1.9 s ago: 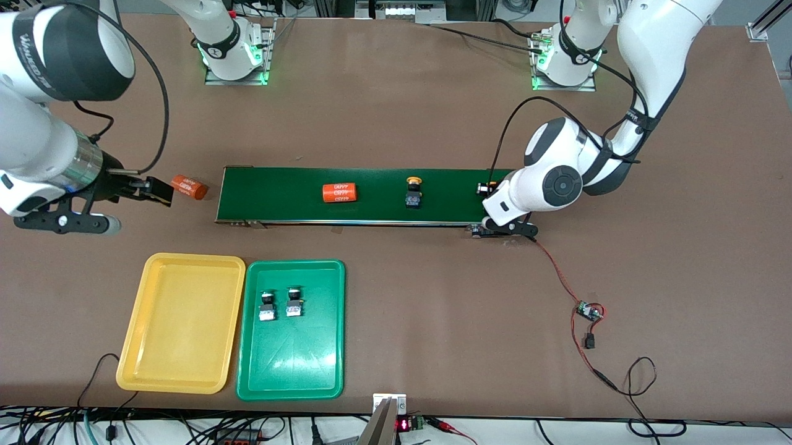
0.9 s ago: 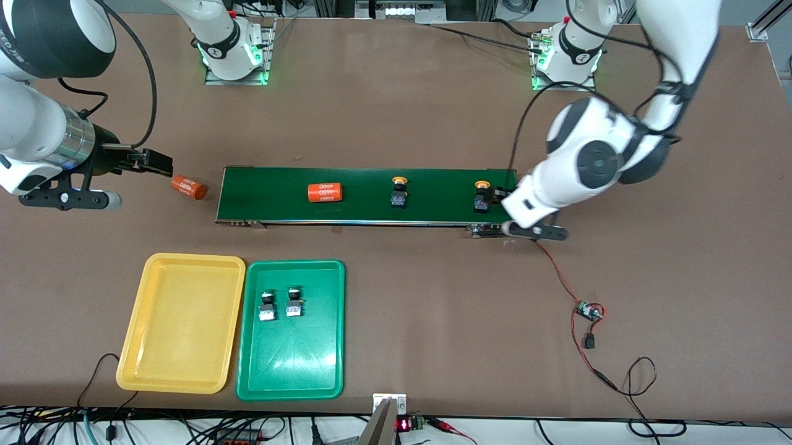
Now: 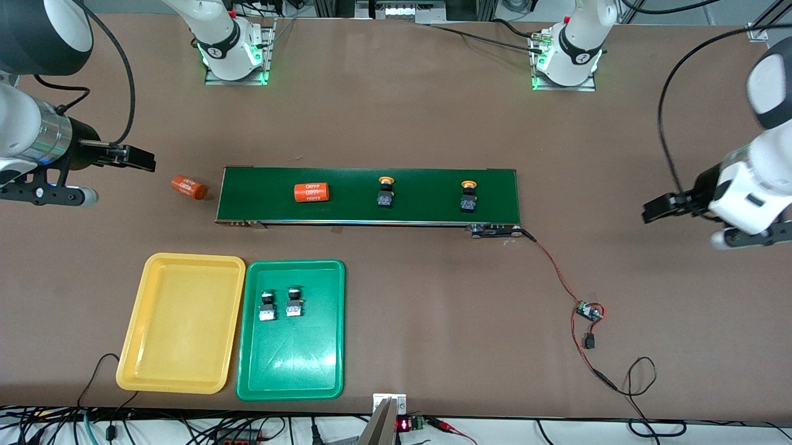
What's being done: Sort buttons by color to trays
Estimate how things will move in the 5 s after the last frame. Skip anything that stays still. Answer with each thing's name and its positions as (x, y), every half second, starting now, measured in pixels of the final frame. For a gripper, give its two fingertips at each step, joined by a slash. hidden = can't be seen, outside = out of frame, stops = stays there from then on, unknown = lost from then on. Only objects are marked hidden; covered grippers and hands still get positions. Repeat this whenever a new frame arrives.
orange cylinder: (311, 193) (303, 193) (295, 193) (287, 192) (280, 192) (271, 192) (263, 192) (256, 192) (249, 192) (241, 192) (233, 192)
yellow-capped push button: (385, 193) (377, 193) (369, 193) (361, 192) (354, 192) (346, 192) (339, 192) (331, 192) (324, 192) (317, 192) (304, 192)
yellow-capped push button: (468, 197) (460, 197) (452, 197) (444, 197) (437, 197) (429, 196) (422, 195) (414, 195) (407, 195) (400, 195) (391, 195)
robot's left gripper: (646, 217)/(690, 212) (669, 195)/(717, 192) (671, 195)/(719, 193) (700, 198)/(749, 193) (704, 191)/(755, 189) (708, 186)/(759, 185) (722, 185)/(772, 181) (724, 185)/(773, 181) (725, 186)/(774, 182) (728, 191)/(778, 187) (719, 193)/(769, 191)
robot's right gripper: (104, 162)/(151, 167) (113, 173)/(158, 179) (121, 195)/(164, 200) (152, 221)/(191, 225) (192, 228)/(230, 231) (237, 211)/(273, 216) (259, 191)/(293, 197) (280, 188)/(313, 194) (290, 185)/(322, 191) (297, 186)/(329, 192) (291, 191)/(323, 196)

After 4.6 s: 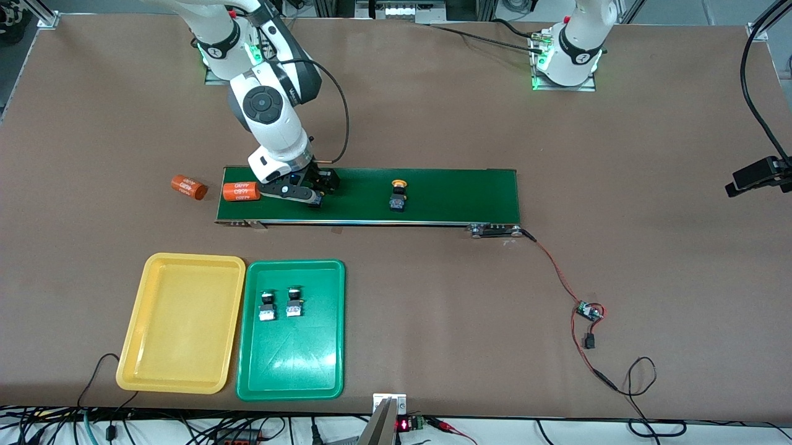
orange cylinder: (240, 192) (231, 192) (222, 192) (212, 195) (203, 206) (196, 221) (188, 237) stops
yellow-capped push button: (316, 192) (302, 192) (288, 193) (222, 211) (181, 235) (178, 256) (174, 277) stops
yellow-capped push button: (398, 195) (390, 195) (382, 195) (373, 195) (366, 195) (358, 195) (351, 195) (343, 195) (335, 194) (327, 194) (318, 194)
robot's left gripper: (729, 192)/(779, 188) (713, 193)/(763, 192) (711, 192)/(762, 191) (708, 191)/(756, 183) (704, 177)/(756, 175) (698, 177)/(747, 171) (693, 174)/(743, 168) (695, 173)/(745, 169) stops
robot's right gripper: (297, 186)/(329, 192) (292, 192)/(323, 197) (292, 201)/(306, 203) (210, 218)/(226, 220) (147, 237)/(163, 237) (138, 261)/(154, 262) (169, 281)/(183, 282) (163, 285)/(184, 288) (157, 274)/(184, 278) (144, 250)/(173, 255) (172, 226)/(199, 233)

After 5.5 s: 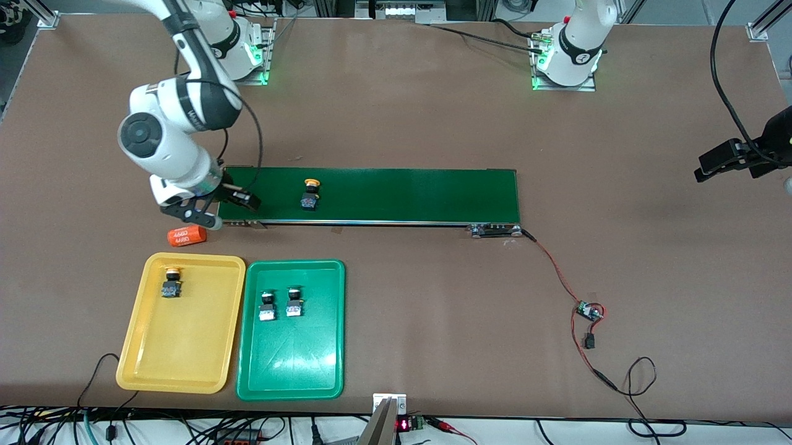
yellow-capped push button: (309, 194) (302, 194) (295, 194) (288, 194) (282, 194) (276, 193) (257, 198) (212, 226) (193, 255) (203, 267) (207, 273)
robot's right gripper: (227, 200)/(254, 209) (250, 195)/(276, 203) (256, 192)/(284, 200) (255, 192)/(285, 195) (257, 193)/(287, 196) (262, 199)/(284, 201) (249, 205)/(265, 206) (197, 233)/(214, 234) (187, 264)/(203, 264) (192, 275)/(207, 274) (201, 279)/(215, 278)

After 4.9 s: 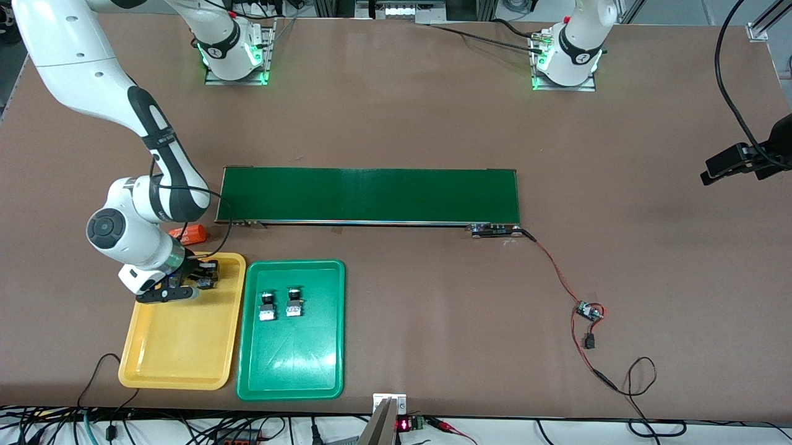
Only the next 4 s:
robot's right gripper: (199, 279)/(213, 278) (199, 280)/(217, 278) (192, 281)/(218, 279) (169, 266)/(202, 263) (143, 243)/(182, 244) (104, 202)/(149, 205) (80, 153)/(129, 157) (62, 140)/(110, 143) (66, 140)/(114, 143)

